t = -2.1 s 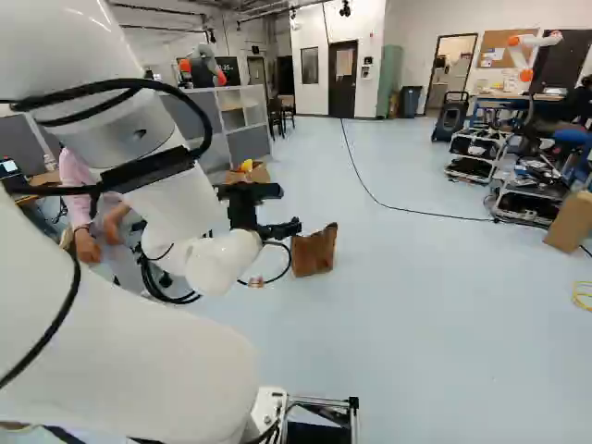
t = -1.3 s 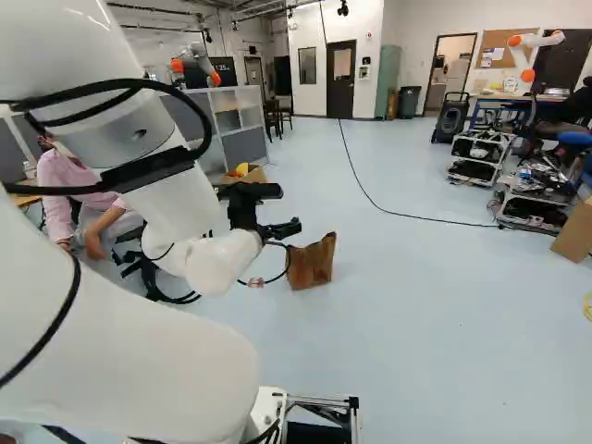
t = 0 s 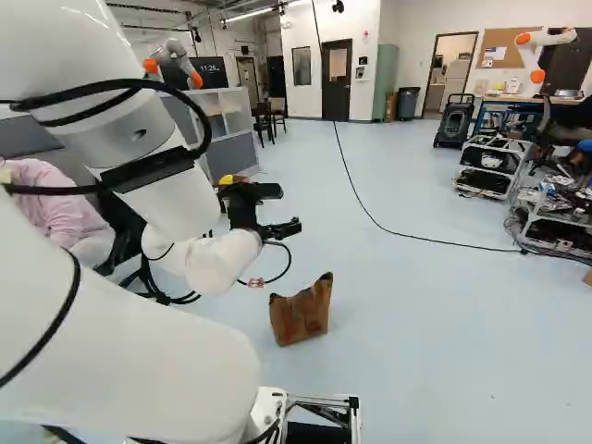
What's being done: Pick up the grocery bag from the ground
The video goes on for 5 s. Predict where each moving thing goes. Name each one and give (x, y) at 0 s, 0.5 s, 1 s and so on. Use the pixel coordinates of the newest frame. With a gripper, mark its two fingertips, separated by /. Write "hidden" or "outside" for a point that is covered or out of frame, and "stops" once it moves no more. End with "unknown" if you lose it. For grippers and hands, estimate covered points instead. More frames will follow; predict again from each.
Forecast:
robot's right gripper: (256, 219)/(297, 220) (259, 212)/(298, 213) (262, 210)/(300, 211) (265, 217)/(301, 217) (268, 233)/(303, 234) (275, 239)/(309, 241) (285, 255)/(316, 261) (287, 266)/(315, 276) (284, 270)/(304, 288) (288, 277)/(301, 300) (292, 287)/(304, 310)

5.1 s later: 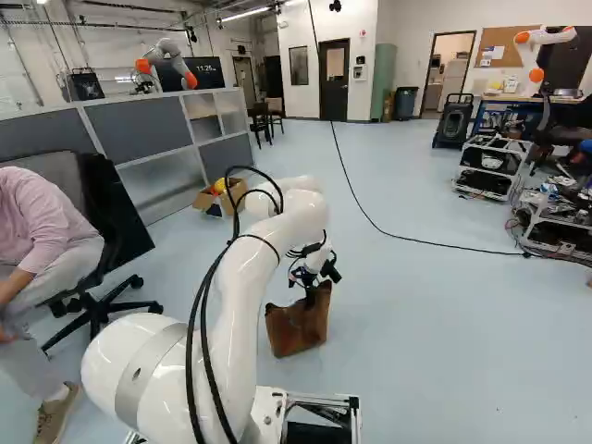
brown paper grocery bag: (298, 322) (298, 322) (298, 322) (297, 321) (297, 320) (297, 317) (299, 316) (307, 314) (308, 305) (302, 290) (295, 276)
robot's right gripper: (292, 289)/(305, 312) (293, 293)/(305, 316) (293, 295)/(304, 316) (296, 305)/(298, 309) (297, 307)/(297, 308) (296, 302)/(296, 303) (296, 302)/(296, 303) (306, 302)/(306, 302) (309, 298)/(310, 299) (306, 285)/(307, 285) (293, 274)/(294, 274)

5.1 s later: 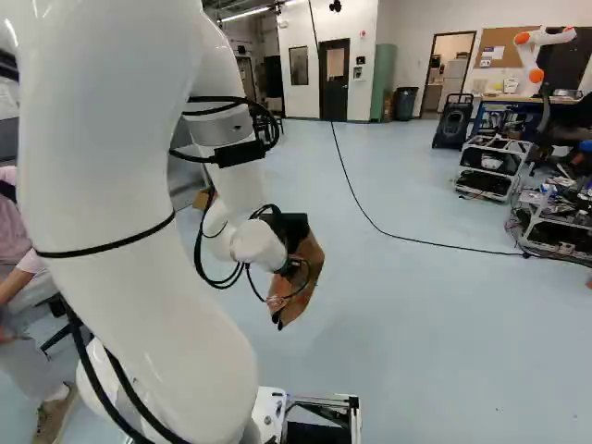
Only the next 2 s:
brown paper grocery bag: (294, 273) (299, 272) (295, 260) (293, 240) (293, 226)
robot's right gripper: (293, 274)/(294, 274) (292, 269)/(293, 269) (288, 255)/(290, 255) (283, 235)/(284, 235) (278, 222)/(280, 222)

